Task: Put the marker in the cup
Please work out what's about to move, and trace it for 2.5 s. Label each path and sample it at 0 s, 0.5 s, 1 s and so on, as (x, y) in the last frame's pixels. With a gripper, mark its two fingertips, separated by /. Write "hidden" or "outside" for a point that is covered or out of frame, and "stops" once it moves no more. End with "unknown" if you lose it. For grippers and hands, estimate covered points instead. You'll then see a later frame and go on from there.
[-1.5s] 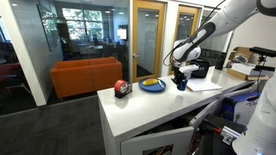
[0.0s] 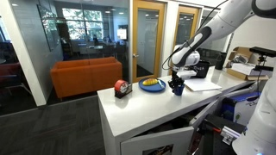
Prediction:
gripper: (177, 92)/(174, 92) (179, 89)/(172, 90) (179, 82)/(170, 84) (181, 77)/(173, 79) (185, 71)/(177, 74) (190, 69)/(181, 70)

